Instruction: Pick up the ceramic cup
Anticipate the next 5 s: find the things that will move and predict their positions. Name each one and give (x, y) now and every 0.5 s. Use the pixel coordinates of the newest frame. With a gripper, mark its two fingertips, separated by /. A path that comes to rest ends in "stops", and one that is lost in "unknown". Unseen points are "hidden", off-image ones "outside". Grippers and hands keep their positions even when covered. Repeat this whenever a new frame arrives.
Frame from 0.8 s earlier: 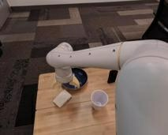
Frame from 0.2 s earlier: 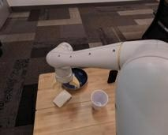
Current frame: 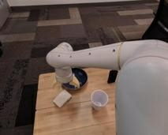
robot's right gripper: (58, 88)/(77, 86) (58, 88)/(77, 86) (58, 88)/(77, 86) (58, 88)/(77, 86) (58, 88)/(77, 86) (58, 88)/(77, 86) (58, 88)/(77, 86) (58, 88)/(77, 86) (59, 88)/(79, 86) (66, 86)/(86, 87) (73, 88)/(94, 90)

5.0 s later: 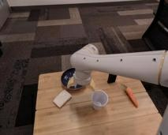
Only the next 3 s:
translucent plastic cup: (99, 100) (99, 100) (99, 100) (99, 100) (99, 100) (98, 99) (96, 99)
robot's right gripper: (73, 88)/(94, 90) (76, 93)/(97, 95) (76, 95)/(96, 96) (76, 95)/(96, 97) (76, 97)/(96, 98) (84, 97)/(90, 98) (88, 96)/(90, 96)

